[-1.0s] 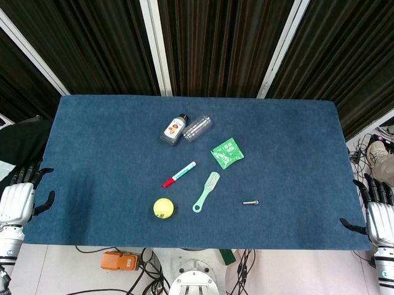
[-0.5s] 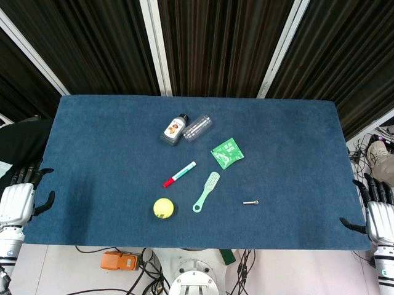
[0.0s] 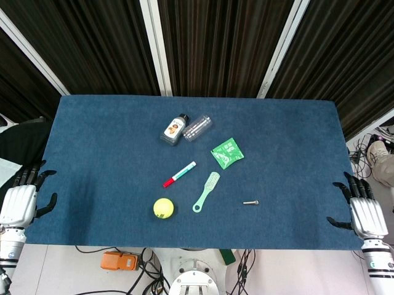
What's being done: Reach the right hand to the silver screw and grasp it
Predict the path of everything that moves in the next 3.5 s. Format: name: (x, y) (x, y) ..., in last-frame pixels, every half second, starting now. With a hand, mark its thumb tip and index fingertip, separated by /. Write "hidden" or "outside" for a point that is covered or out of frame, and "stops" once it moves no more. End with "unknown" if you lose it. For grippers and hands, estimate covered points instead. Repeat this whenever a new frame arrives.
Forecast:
right robot hand: (328, 218)/(333, 184) (295, 206)/(292, 180) (268, 206)/(262, 186) (259, 210)/(254, 195) (256, 208)/(253, 197) (253, 206)/(251, 199) stops

